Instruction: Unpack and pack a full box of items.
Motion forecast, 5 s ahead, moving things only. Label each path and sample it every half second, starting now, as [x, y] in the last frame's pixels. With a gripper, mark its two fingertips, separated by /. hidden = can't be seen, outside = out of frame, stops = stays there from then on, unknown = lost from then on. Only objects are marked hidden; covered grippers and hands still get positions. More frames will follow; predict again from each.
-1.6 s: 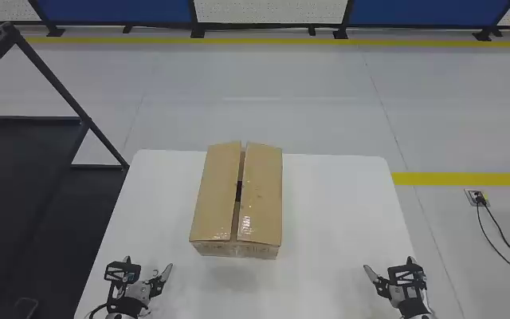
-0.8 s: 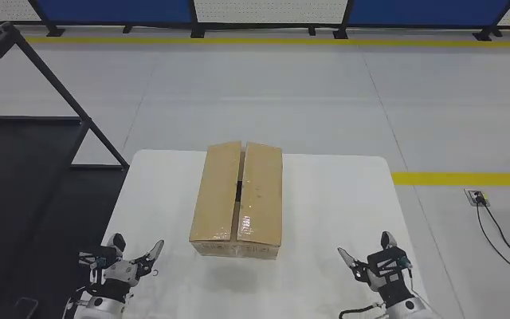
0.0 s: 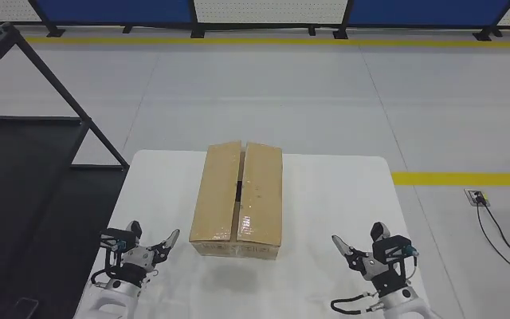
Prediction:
brown cardboard box: [238, 202] [242, 203] [246, 204] [249, 205] [249, 205] [252, 205] [255, 205] stops
robot's left gripper: [132, 223]/[180, 232] [152, 222]/[198, 238] [164, 226]/[209, 247] [179, 231]/[223, 257] [151, 225]/[197, 239] [174, 228]/[217, 249] [191, 228]/[233, 255] [203, 229]/[245, 260] [129, 219]/[177, 227] [130, 213]/[178, 216] [124, 202]/[172, 199]
robot's right gripper: [329, 239]/[377, 225] [329, 245]/[377, 228] [323, 246]/[372, 225] [322, 250]/[372, 226] [316, 251]/[366, 225] [316, 255]/[366, 228] [316, 260]/[364, 233] [315, 263]/[364, 234] [289, 269]/[334, 232] [269, 288]/[310, 240] outside/[244, 268]

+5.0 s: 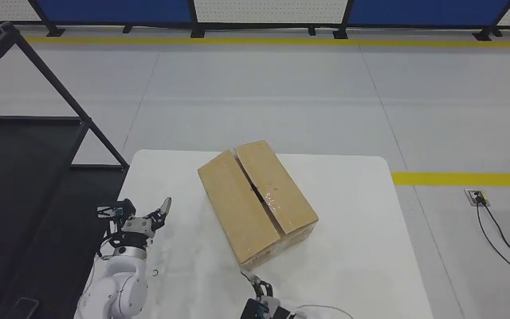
brown cardboard box: [257, 205] [258, 204] [258, 204] [258, 203] [260, 200] [262, 197] [265, 195] [268, 194] stops
robot's left gripper: [124, 202]/[172, 199] [122, 205]/[168, 200] [124, 202]/[170, 198] [122, 202]/[169, 197] [116, 204]/[162, 197] [121, 199]/[167, 195] [124, 197]/[170, 194] [128, 196]/[173, 194] [134, 192]/[179, 191] [159, 169]/[201, 178] [168, 163]/[209, 174]
robot's right gripper: outside/[244, 268] [200, 317]/[231, 260] [213, 305]/[249, 254] [200, 317]/[233, 263] [197, 292]/[236, 247] [213, 283]/[255, 243] [232, 271]/[275, 237] [246, 263]/[291, 233] [240, 300]/[277, 245] [267, 294]/[306, 244] [268, 287]/[307, 240]

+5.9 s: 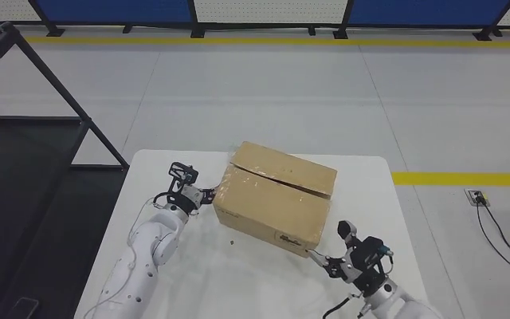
brown cardboard box: [275, 199] [279, 202] [284, 204] stops
clear tape strip: [233, 153] [229, 159] [229, 163] [229, 163] [229, 163] [229, 163] [228, 163] [217, 165] [213, 167] [215, 167] [206, 159]
robot's left gripper: [188, 167]/[226, 185] [192, 177]/[229, 197] [196, 184]/[234, 206] [172, 180]/[214, 197] [182, 171]/[221, 192] [190, 165]/[225, 191] [203, 158]/[234, 185] [187, 153]/[226, 174] [179, 156]/[221, 172] [193, 157]/[229, 178] [189, 145]/[227, 164]
robot's right gripper: [304, 254]/[341, 222] [315, 249]/[350, 217] [323, 242]/[362, 212] [312, 269]/[354, 223] [308, 289]/[356, 239] [307, 289]/[356, 239] [307, 292]/[357, 244] [303, 290]/[352, 242] [300, 285]/[346, 235] stops

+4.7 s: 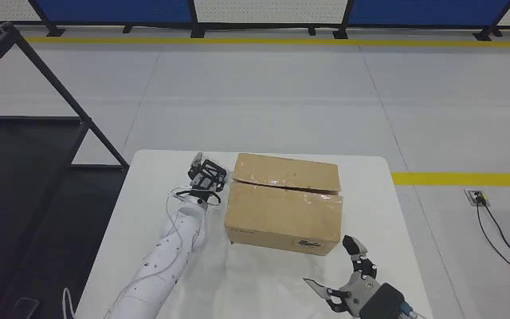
clear tape strip: [216, 166] [199, 155] [194, 166] [189, 178] [187, 187] [191, 193] stops
robot's left gripper: [194, 152]/[231, 174] [178, 144]/[220, 159] [160, 150]/[206, 158] [148, 171]/[196, 175] [146, 185]/[192, 187] [148, 190]/[192, 194] [140, 202]/[185, 209] [122, 214]/[175, 223] [124, 214]/[176, 225] [156, 207]/[202, 227] [178, 199]/[221, 221]
robot's right gripper: [302, 284]/[348, 235] [302, 283]/[349, 235] [297, 282]/[342, 231] [294, 281]/[336, 228] [290, 279]/[329, 223] [291, 277]/[329, 223] [290, 276]/[327, 221] [294, 269]/[328, 213] [295, 265]/[329, 212] [322, 246]/[353, 201] [332, 249]/[354, 205]

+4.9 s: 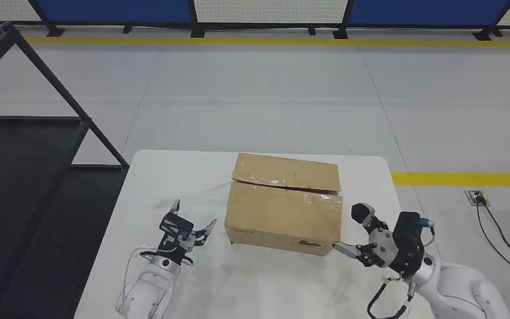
brown cardboard box: [284, 204] [285, 205] [286, 206] [286, 206] [286, 207] [286, 210] [285, 214] [285, 215] stops
robot's left gripper: [174, 199]/[218, 221] [188, 199]/[230, 224] [180, 203]/[225, 226] [148, 209]/[196, 224] stops
robot's right gripper: [333, 249]/[355, 205] [340, 242]/[361, 202] [345, 232]/[361, 197] [348, 207]/[352, 187] [341, 216]/[341, 195] [342, 246]/[334, 208] [341, 290]/[329, 236] [329, 309]/[320, 256] [321, 300]/[315, 255] [321, 293]/[315, 253] [319, 292]/[314, 253]

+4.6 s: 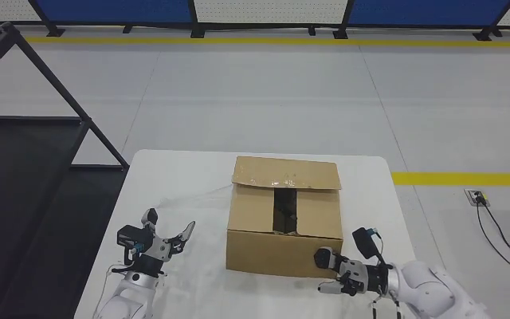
brown cardboard box: [285, 217] [285, 219] [286, 220] [286, 220] [286, 220] [286, 220] [286, 219] [286, 211] [286, 204] [286, 207] [284, 216]
robot's left gripper: [148, 209]/[196, 224] [148, 209]/[196, 224] [148, 209]/[196, 224] [148, 209]/[196, 224] [145, 208]/[194, 223] [135, 209]/[184, 222] stops
robot's right gripper: [321, 292]/[316, 253] [318, 297]/[312, 254] [343, 270]/[331, 227] [364, 232]/[344, 205] [345, 199]/[330, 197] [339, 179]/[328, 194] [331, 154]/[319, 171] [322, 119]/[321, 140] [318, 120]/[320, 141] [312, 116]/[319, 142] [302, 121]/[314, 150]

